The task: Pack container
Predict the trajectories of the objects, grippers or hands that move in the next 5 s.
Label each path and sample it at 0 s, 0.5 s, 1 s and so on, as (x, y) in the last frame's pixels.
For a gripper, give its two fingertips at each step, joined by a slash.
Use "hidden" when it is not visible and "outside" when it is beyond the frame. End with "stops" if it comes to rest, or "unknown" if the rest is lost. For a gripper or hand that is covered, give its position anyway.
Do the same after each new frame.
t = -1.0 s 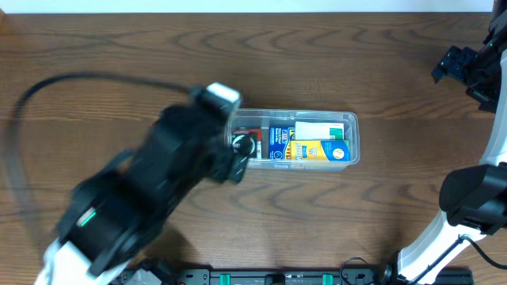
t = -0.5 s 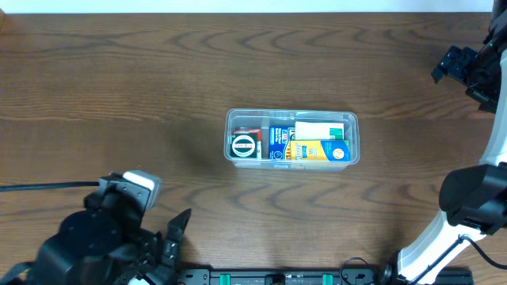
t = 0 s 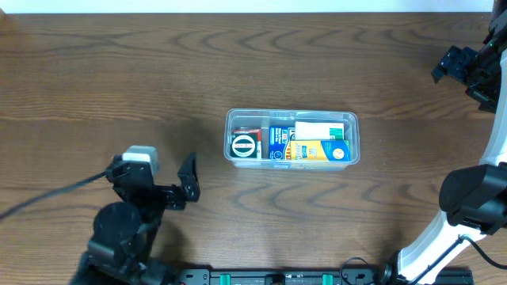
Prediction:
robot's left gripper: (146, 147)/(193, 151) (130, 153)/(173, 149) (120, 160)/(162, 152) (128, 163)/(169, 157) stops
robot's right gripper: (440, 83)/(480, 107) (439, 83)/(480, 107) (439, 83)/(480, 107) (439, 83)/(480, 107) (439, 83)/(480, 107) (439, 82)/(480, 107) (410, 68)/(463, 87) (409, 82)/(467, 89) (395, 133)/(449, 130) (380, 150)/(430, 145) (370, 153)/(416, 147)

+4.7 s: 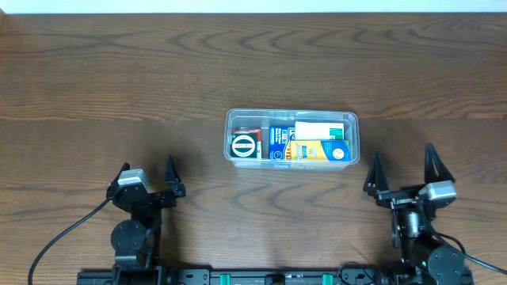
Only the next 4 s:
robot's right gripper: (377, 152)/(426, 145) (365, 155)/(409, 150) (358, 162)/(400, 157) stops

